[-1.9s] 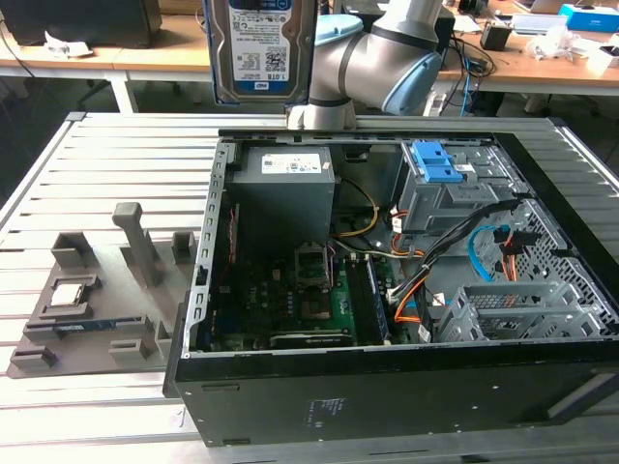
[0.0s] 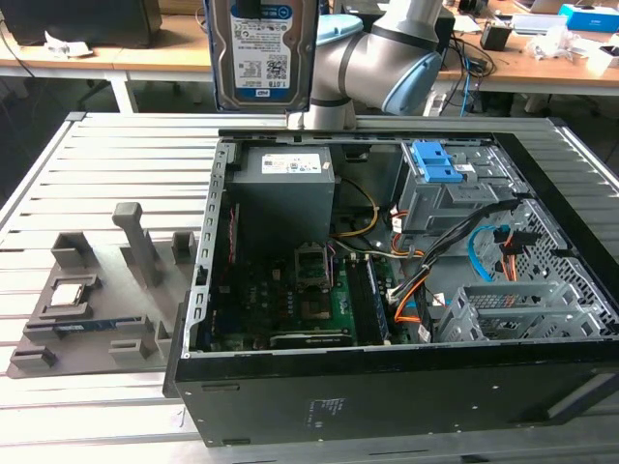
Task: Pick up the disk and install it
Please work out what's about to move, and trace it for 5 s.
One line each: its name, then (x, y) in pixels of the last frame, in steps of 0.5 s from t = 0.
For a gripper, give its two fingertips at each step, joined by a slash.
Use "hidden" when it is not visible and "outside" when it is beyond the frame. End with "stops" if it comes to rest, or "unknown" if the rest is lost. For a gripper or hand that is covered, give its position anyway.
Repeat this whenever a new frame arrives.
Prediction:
hard disk in blue caddy: (262, 46) (266, 50) (269, 54) (273, 58) (276, 62) (287, 64) (302, 64) (318, 64) (341, 65) (358, 65) (372, 65)
gripper: (236, 5)/(235, 17) (237, 12)/(237, 24) (239, 17)/(239, 29) (241, 22)/(240, 34) (249, 27)/(248, 39) (262, 28)/(262, 40) (277, 28)/(278, 40) (298, 29)/(300, 41) (321, 30)/(324, 42) (339, 31)/(343, 42) (353, 31)/(358, 43)

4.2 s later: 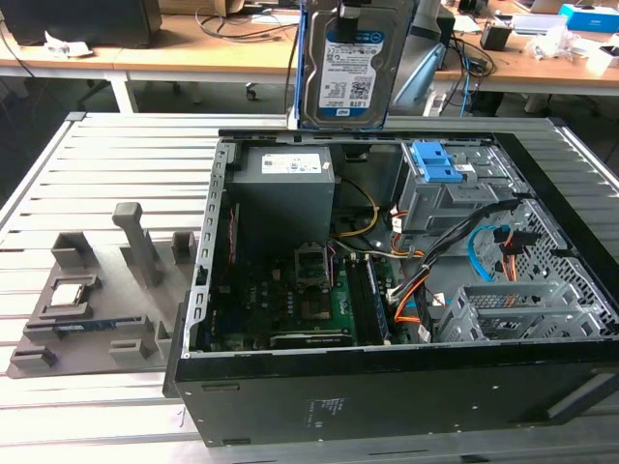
hard disk in blue caddy: (350, 65) (364, 65) (373, 66) (376, 69) (379, 73) (383, 80) (387, 89) (392, 98) (394, 102) (397, 108) (400, 115)
gripper: (329, 30)/(332, 42) (346, 31)/(350, 43) (355, 32)/(360, 43) (357, 34)/(362, 46) (359, 39)/(364, 52) (361, 45)/(367, 58) (366, 58)/(372, 72) (369, 64)/(375, 79) (371, 70)/(377, 86) (373, 76)/(380, 92) (376, 83)/(383, 100)

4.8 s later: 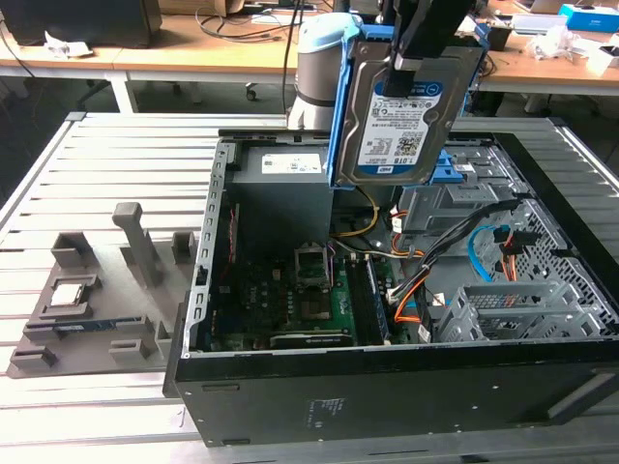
hard disk in blue caddy: (399, 112) (402, 119) (405, 128) (409, 140) (413, 152) (417, 164) (426, 175) (442, 185) (458, 196) (475, 206) (494, 213)
gripper: (375, 80)/(381, 96) (377, 86)/(384, 103) (379, 91)/(386, 109) (380, 97)/(386, 115) (384, 107)/(390, 126) (389, 121)/(396, 141) (396, 143)/(404, 166) (404, 167)/(413, 193) (432, 176)/(444, 203) (450, 174)/(462, 200) (463, 184)/(475, 211)

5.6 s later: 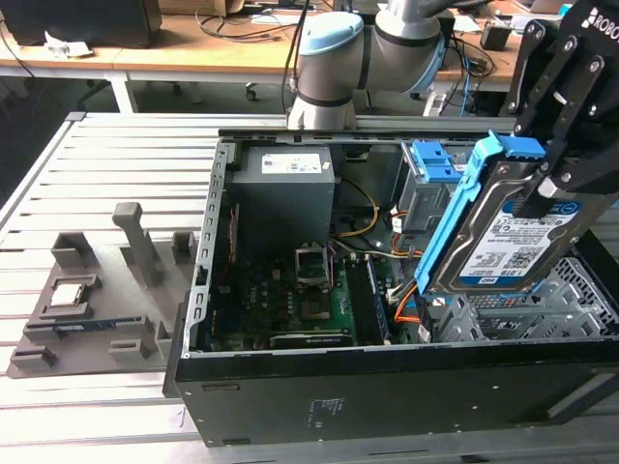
hard disk in blue caddy: (519, 220) (537, 219) (554, 217) (571, 215) (574, 216) (574, 218) (574, 220) (574, 221) (573, 224) (570, 229) (568, 234)
gripper: (498, 188)/(513, 214) (520, 181)/(536, 205) (546, 184)/(562, 207) (555, 184)/(572, 208) (556, 184)/(572, 208) (556, 184)/(572, 208) (556, 185)/(573, 208) (553, 190)/(570, 213) (553, 195)/(569, 219) (550, 201)/(566, 224) (548, 205)/(564, 229)

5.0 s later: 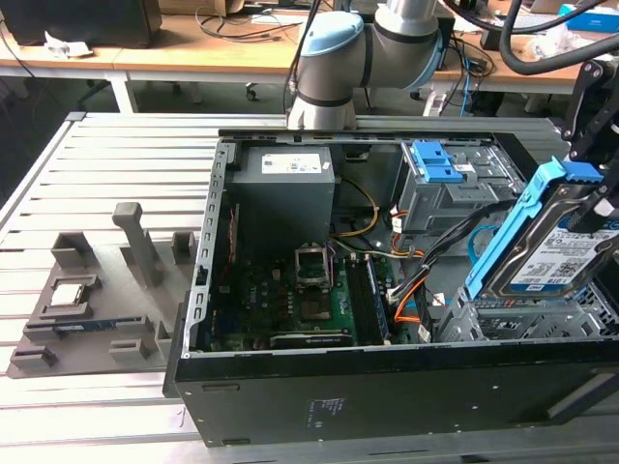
hard disk in blue caddy: (568, 234) (565, 239) (559, 248) (552, 256) (547, 263) (543, 268) (531, 284) (505, 318) stops
gripper: (548, 205)/(564, 229) (547, 211)/(562, 235) (542, 219)/(556, 242) (534, 229)/(548, 253) (530, 235)/(544, 258) (525, 242)/(538, 265) (524, 243)/(537, 267) (523, 240)/(539, 270) (526, 247)/(534, 263) (530, 255)/(530, 255) (530, 254)/(530, 255)

